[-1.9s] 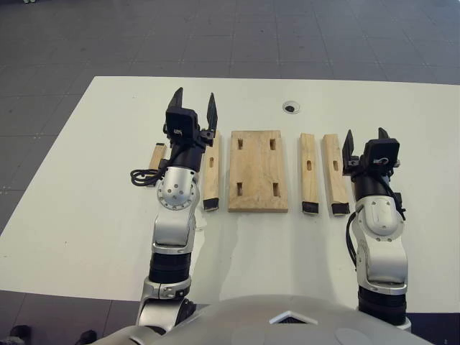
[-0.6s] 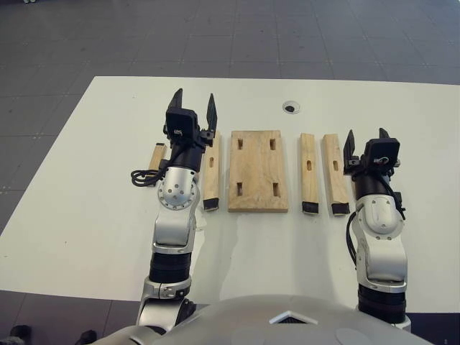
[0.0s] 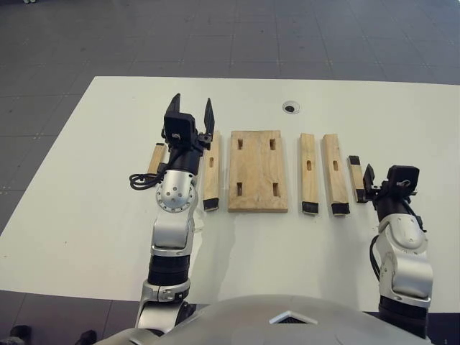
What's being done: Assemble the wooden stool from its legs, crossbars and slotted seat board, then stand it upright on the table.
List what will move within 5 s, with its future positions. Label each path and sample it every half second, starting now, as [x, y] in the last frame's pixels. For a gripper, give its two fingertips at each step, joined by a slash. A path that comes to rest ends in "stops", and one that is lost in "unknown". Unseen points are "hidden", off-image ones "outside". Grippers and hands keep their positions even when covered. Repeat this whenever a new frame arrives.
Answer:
short wooden crossbar with black ends: [357, 179] [357, 179] [350, 144] [343, 108] [318, 102] [290, 104] [267, 105] [246, 108] [167, 104] [166, 120] [172, 134]
left gripper: [179, 93]/[209, 98] [179, 96]/[209, 100] [207, 93]/[230, 93] [235, 91]/[251, 86] [243, 89]/[258, 82] [246, 87]/[261, 80] [252, 86]/[264, 82] [234, 88]/[240, 85] [158, 87]/[163, 84] [158, 104]/[163, 102] [165, 119]/[169, 117]
right gripper: [369, 164]/[397, 166] [356, 184]/[383, 185] [350, 156]/[371, 153] [344, 128]/[360, 121] [323, 125]/[337, 115] [299, 128]/[311, 116] [279, 130]/[292, 117] [285, 137]/[299, 123] [309, 153]/[327, 140] [307, 157]/[325, 144] [305, 159]/[323, 148]

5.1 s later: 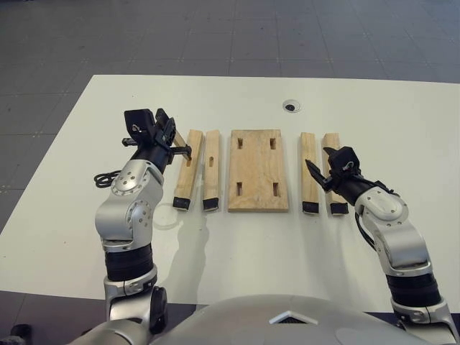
short wooden crossbar with black ends: [175, 136] [171, 136] [170, 143] [167, 147] stops
slotted wooden stool leg: [188, 170] [185, 170] [183, 170] stops
left gripper: [168, 121]/[172, 119] [163, 122]/[168, 120] [164, 131]/[169, 129] [162, 135]/[167, 133] [158, 134]/[162, 132] [155, 124]/[170, 126] [133, 62]/[147, 60] outside [149, 89]/[159, 86] [117, 60]/[131, 57] [127, 108]/[151, 111]

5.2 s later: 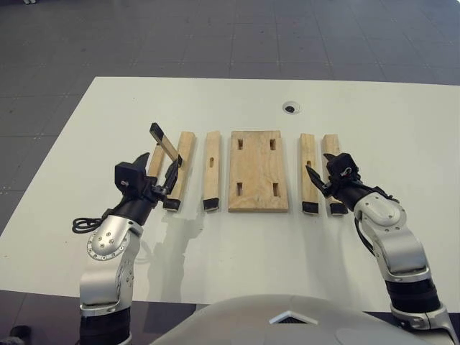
short wooden crossbar with black ends: [166, 145] [170, 145] [156, 65] [217, 24] [282, 44] [291, 50] [298, 50] [300, 66] [300, 85] [293, 95] [281, 99]
slotted wooden stool leg: [180, 171] [180, 171] [180, 90] [253, 58] [321, 86] [331, 95] [334, 99] [335, 107] [334, 117] [327, 120] [316, 118]
wooden seat board with four slots: [257, 171] [257, 171] [257, 171] [257, 171] [257, 171] [257, 171] [257, 171] [257, 171] [257, 171] [252, 175] [243, 182]
left gripper: [149, 152]/[178, 160] [159, 181]/[181, 183] [162, 131]/[183, 129] [216, 106]/[230, 106] [261, 128]/[271, 132] [264, 136]/[276, 142] [263, 133]/[275, 141] [254, 146]/[264, 160] [242, 162]/[250, 185] [230, 170]/[233, 197] [218, 172]/[215, 198]
right gripper: [305, 165]/[323, 154] [305, 165]/[323, 153] [312, 153]/[330, 143] [309, 127]/[320, 126] [306, 102]/[300, 105] [301, 105]/[296, 105] [302, 108]/[297, 108] [302, 118]/[301, 116] [302, 130]/[306, 127] [296, 135]/[302, 131] [287, 136]/[294, 131]

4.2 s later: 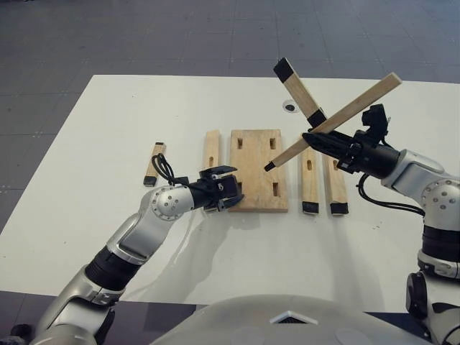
short wooden crossbar with black ends: [300, 93] [288, 97] [276, 100] [262, 117] [252, 121] [258, 113] [267, 114] [267, 114] [270, 114] [270, 115] [275, 117]
slotted wooden stool leg: [334, 121] [323, 119] [311, 118] [298, 126] [287, 124] [293, 116] [303, 118] [303, 118] [306, 118] [307, 118] [314, 120]
slotted wooden stool leg: [211, 170] [206, 170] [200, 169] stops
wooden seat board with four slots: [257, 171] [248, 178] [239, 184] [238, 188] [240, 185] [243, 183] [249, 184] [250, 185] [252, 185] [253, 186] [258, 188]
left gripper: [237, 169]/[244, 196] [225, 171]/[226, 197] [213, 173]/[208, 199] [210, 171]/[203, 198] [213, 170]/[208, 197] [216, 168]/[212, 196] [223, 170]/[217, 197] [224, 172]/[219, 199] [227, 172]/[222, 199] [228, 172]/[224, 200] [231, 173]/[228, 200]
right gripper: [302, 135]/[308, 131] [293, 136]/[299, 131] [283, 136]/[290, 131] [275, 147]/[282, 140] [266, 147]/[273, 137] [272, 137]/[280, 129] [291, 136]/[299, 128] [317, 110]/[328, 100] [300, 1]/[309, 0] outside [293, 32]/[309, 32]

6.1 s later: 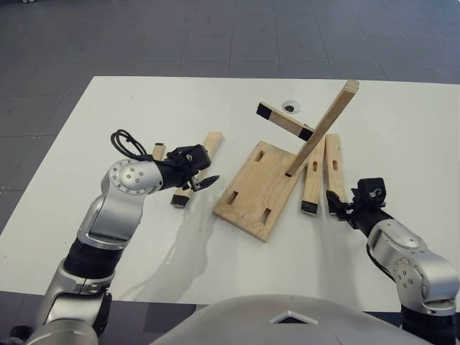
slotted wooden stool leg: [323, 127] [324, 128] [318, 121] [314, 112] [312, 106] stops
wooden seat board with four slots: [261, 190] [261, 190] [265, 193] [280, 192] [291, 189] stops
slotted wooden stool leg: [313, 175] [313, 175] [313, 175] [320, 174] [330, 170] stops
slotted wooden stool leg: [336, 174] [336, 174] [341, 173] [360, 123] [374, 17] [314, 14] [279, 32] [244, 49] [239, 56] [234, 64] [231, 86]
left gripper: [204, 152]/[219, 176] [197, 179]/[211, 203] [214, 188]/[227, 213] [241, 189]/[255, 215] [261, 173]/[276, 199] [249, 126]/[263, 148] [256, 93]/[269, 100] [263, 60]/[274, 52] [257, 65]/[267, 58] [251, 70]/[259, 64] [247, 91]/[256, 90]
right gripper: [327, 190]/[352, 189] [328, 196]/[354, 193] [339, 195]/[361, 193] [354, 153]/[377, 152] [361, 65]/[388, 62] [316, 72]/[336, 65] [299, 100]/[315, 86] [282, 127]/[294, 106] [279, 135]/[289, 111] [275, 143]/[284, 116] [289, 163]/[300, 138]

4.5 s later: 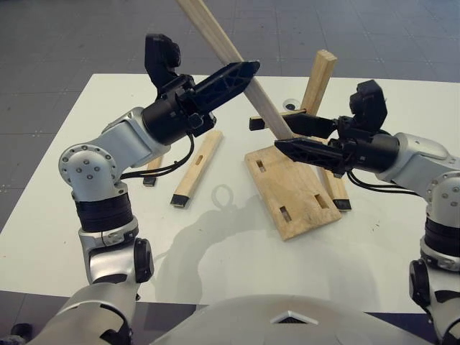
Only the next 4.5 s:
short wooden crossbar with black ends: [277, 120] [277, 120] [277, 120] [278, 120] [280, 119] [282, 119] [280, 120] [280, 123] [284, 124] [287, 125]
slotted wooden stool leg: [313, 105] [313, 105] [313, 105] [313, 105] [316, 107] [318, 108] [317, 109] [316, 111] [320, 110] [323, 109]
slotted wooden stool leg: [234, 64] [231, 86] [227, 108] [225, 125] [229, 123] [233, 121] [238, 124] [241, 123] [246, 123] [250, 123]
left gripper: [251, 70]/[259, 64] [247, 91]/[256, 90] [243, 113]/[252, 117] [240, 130]/[249, 138] [245, 129]/[251, 140] [249, 129]/[254, 142] [254, 133]/[258, 147] [255, 132]/[260, 145] [259, 133]/[264, 145] [263, 133]/[269, 146]
right gripper: [275, 143]/[284, 116] [289, 163]/[300, 138] [304, 183]/[315, 160] [315, 199]/[327, 178] [313, 202]/[325, 181] [311, 205]/[322, 183] [312, 206]/[323, 184] [310, 203]/[322, 179] [291, 166]/[301, 154] [271, 129]/[280, 128]

